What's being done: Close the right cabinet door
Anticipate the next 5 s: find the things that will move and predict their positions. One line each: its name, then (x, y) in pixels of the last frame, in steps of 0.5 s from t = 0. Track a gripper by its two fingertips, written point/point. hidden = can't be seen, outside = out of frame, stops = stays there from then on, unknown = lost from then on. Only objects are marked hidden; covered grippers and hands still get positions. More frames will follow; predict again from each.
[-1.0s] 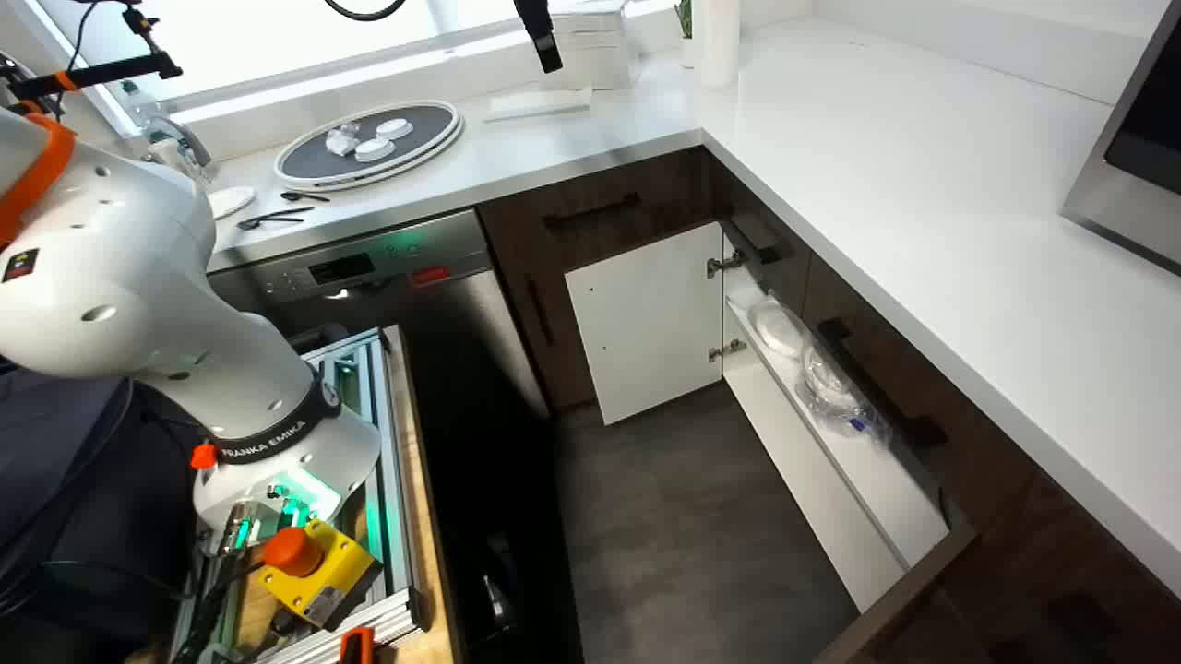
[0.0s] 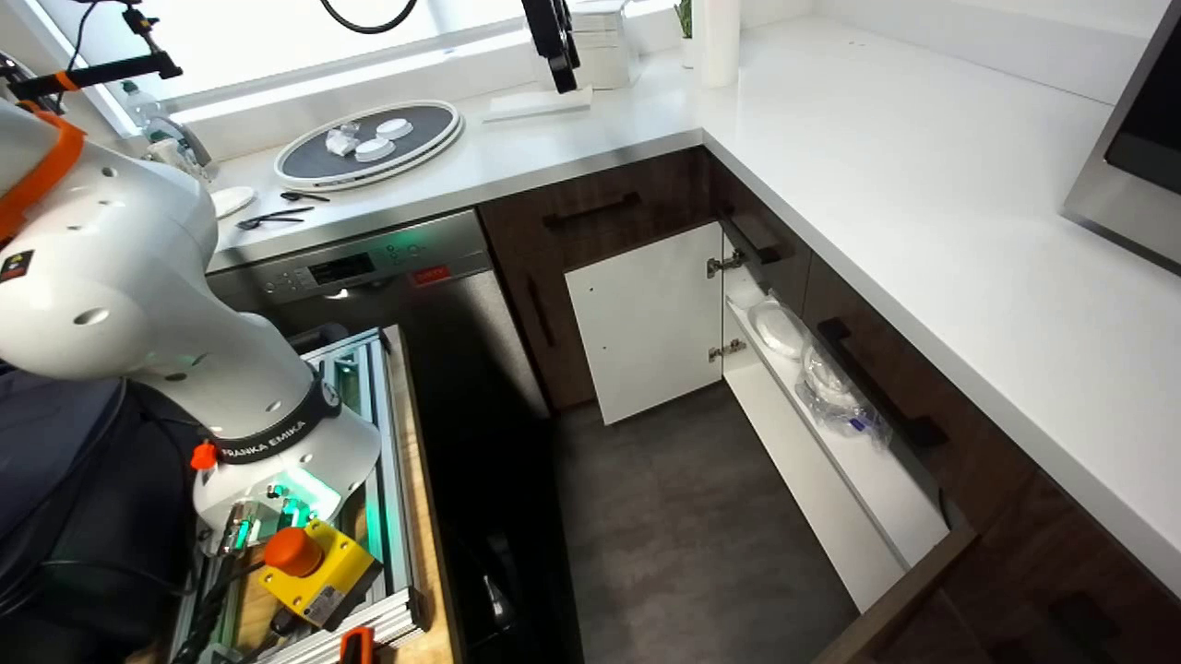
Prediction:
dark brown cabinet door: (875, 642) (875, 642) (875, 642) (875, 642) (875, 642) (875, 642) (875, 642) (875, 642) (870, 643) (865, 645) (829, 638)
gripper: (572, 91)/(575, 71) (651, 188)/(674, 159) (756, 275)/(800, 237) (817, 379)/(881, 339) (824, 380)/(888, 340) (893, 508)/(963, 461) (927, 642)/(968, 615) outside outside outside (801, 646)/(802, 646)

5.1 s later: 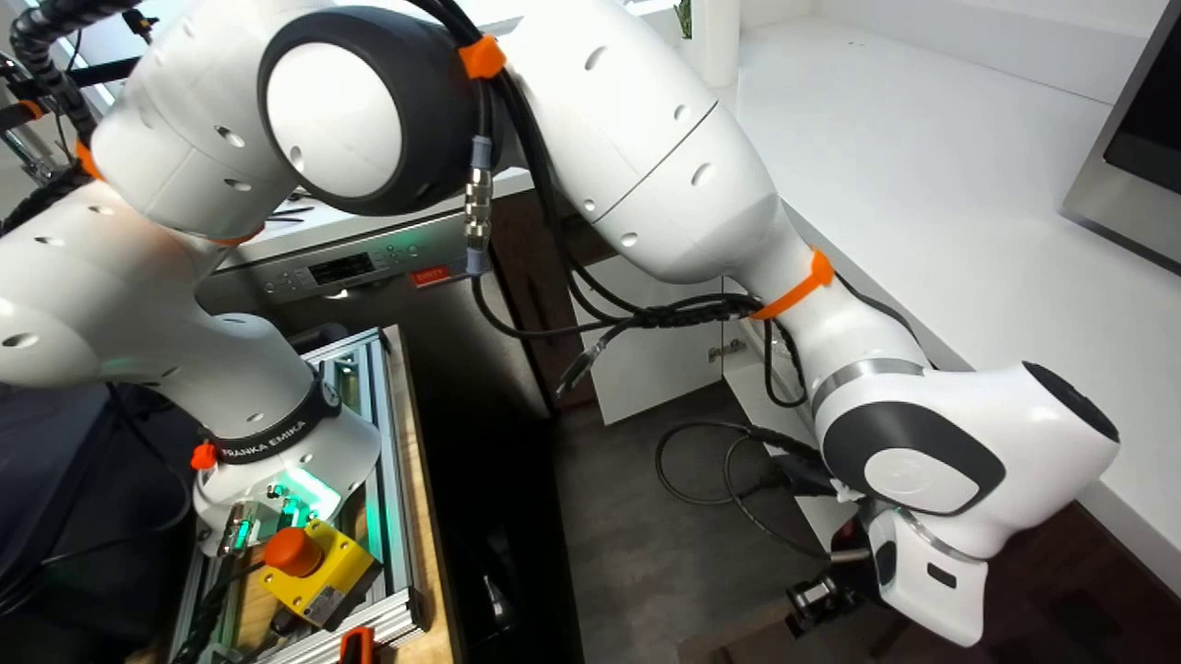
dark brown cabinet door: (823, 636) (803, 601) (802, 569) (809, 545) (819, 531) (829, 521) (843, 513) (859, 504) (871, 498) stops
gripper: (795, 635)/(796, 634) (752, 555)/(753, 555) (738, 502)/(739, 502) (748, 466)/(748, 466) (775, 470)/(776, 470) (781, 448)/(782, 448) (777, 442)/(778, 442) (773, 395)/(774, 395) (777, 397)/(777, 397) (769, 384)/(791, 383) (721, 332)/(773, 310)

